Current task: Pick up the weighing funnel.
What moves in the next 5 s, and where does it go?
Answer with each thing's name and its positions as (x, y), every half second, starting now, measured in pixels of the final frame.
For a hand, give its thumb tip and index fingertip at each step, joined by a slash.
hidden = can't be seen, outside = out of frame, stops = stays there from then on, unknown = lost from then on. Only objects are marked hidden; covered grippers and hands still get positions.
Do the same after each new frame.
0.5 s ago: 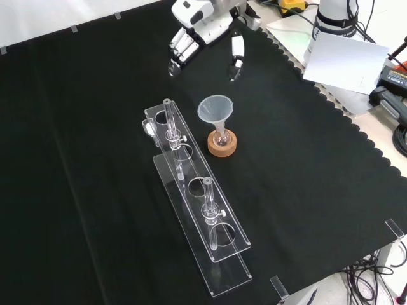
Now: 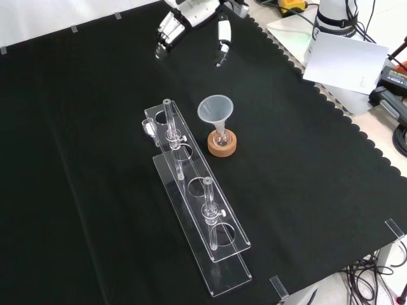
white and black robot hand: (217, 65)/(159, 57) (200, 76)/(148, 71) (183, 87)/(137, 85) (166, 98)/(125, 98) (167, 108)/(128, 108) (167, 117)/(131, 118) (168, 126)/(134, 128) (164, 128)/(131, 130) (161, 130)/(133, 133) (160, 129)/(136, 133) (158, 129)/(138, 133)

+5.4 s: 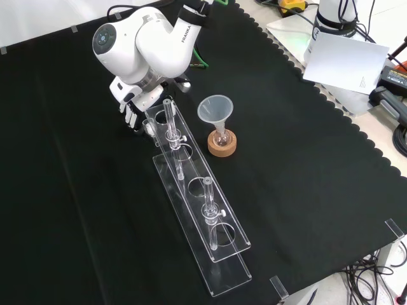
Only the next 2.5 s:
small clear glass weighing funnel: (150, 130) (151, 130) (150, 130) (151, 130) (151, 126) (149, 115)
white and black robot hand: (157, 129)/(141, 133) (157, 129)/(142, 133) (155, 129)/(141, 134) (156, 130)/(142, 133) (157, 125)/(142, 127) (155, 113)/(140, 115)

